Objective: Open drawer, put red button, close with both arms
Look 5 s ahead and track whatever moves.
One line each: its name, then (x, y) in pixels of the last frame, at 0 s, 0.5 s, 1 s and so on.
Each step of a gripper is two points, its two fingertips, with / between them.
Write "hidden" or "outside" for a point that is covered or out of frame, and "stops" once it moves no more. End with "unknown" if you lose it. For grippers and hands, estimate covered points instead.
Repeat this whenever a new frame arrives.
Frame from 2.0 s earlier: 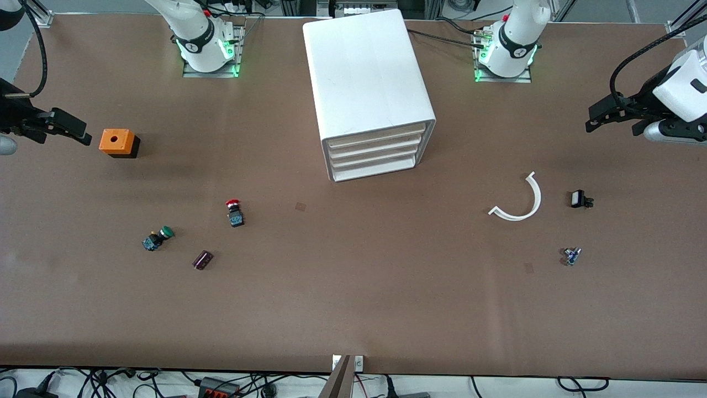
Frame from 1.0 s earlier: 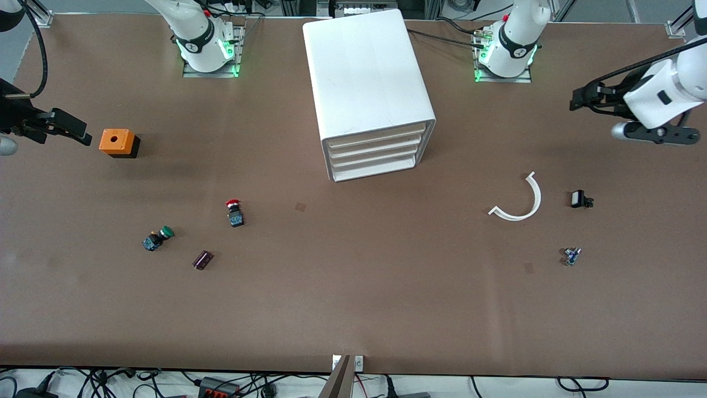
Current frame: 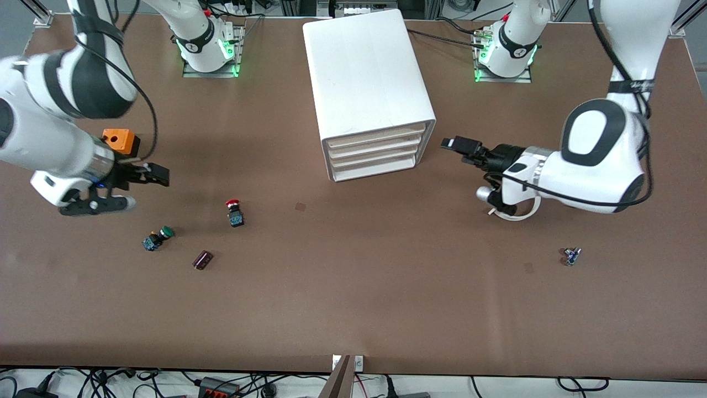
red push button: (234, 212) (234, 212) (234, 212) (234, 212) (234, 212) (234, 214) (241, 227) (283, 229) (347, 209) (380, 191) hidden
white drawer: (372, 106) (372, 106) (372, 106) (372, 106) (373, 111) (379, 136) (384, 154) stops
robot's left gripper: (442, 144)/(460, 157) (415, 169)/(422, 186) (406, 158)/(410, 174) (396, 144)/(398, 158) (395, 144)/(395, 147) (410, 168)/(410, 171) (415, 184)/(416, 189) (431, 179)/(434, 199) (479, 174)/(499, 194) (532, 187)/(562, 205) (536, 207)/(568, 224)
robot's right gripper: (129, 187)/(166, 183) (178, 216)/(211, 210) (206, 226)/(235, 220) (220, 221)/(248, 213) (221, 216)/(247, 208) (228, 215)/(240, 211) (228, 238)/(242, 233) (263, 238)/(278, 230) (344, 206)/(358, 197) (372, 191)/(385, 183) (376, 182)/(389, 175)

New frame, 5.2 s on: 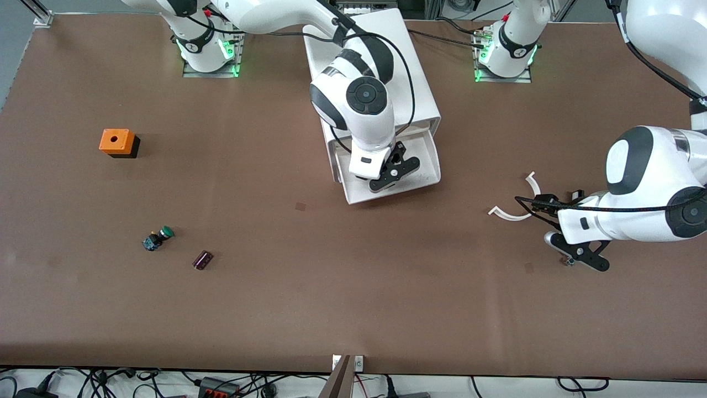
red push button: hidden hidden (384, 169) (384, 169) (384, 169) (384, 169) (383, 164) (378, 149) hidden hidden hidden
white drawer: (384, 154) (384, 154) (384, 154) (384, 154) (384, 154) (384, 154) (383, 148) (378, 129) (375, 118) (373, 109) (373, 109)
robot's left gripper: (535, 208)/(566, 225) (533, 208)/(565, 226) (531, 211)/(561, 228) (519, 216)/(551, 225) (465, 223)/(498, 222) (404, 224)/(434, 221) (387, 209)/(415, 203) (371, 169)/(400, 163) (364, 159)/(393, 152) (404, 186)/(436, 177) (490, 197)/(531, 198)
robot's right gripper: (374, 177)/(386, 171) (374, 173)/(387, 165) (370, 178)/(399, 162) (298, 213)/(335, 203) (175, 224)/(216, 219) (113, 211)/(155, 212) (43, 187)/(85, 192) (23, 170)/(67, 173) (46, 159)/(87, 161) stops

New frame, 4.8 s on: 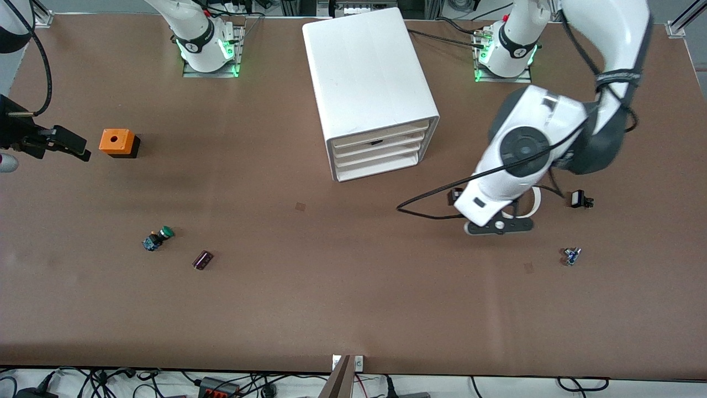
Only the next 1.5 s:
robot's left gripper: (461, 202)/(499, 200) (555, 174)/(600, 181) (582, 137)/(624, 141) (589, 139)/(633, 143)

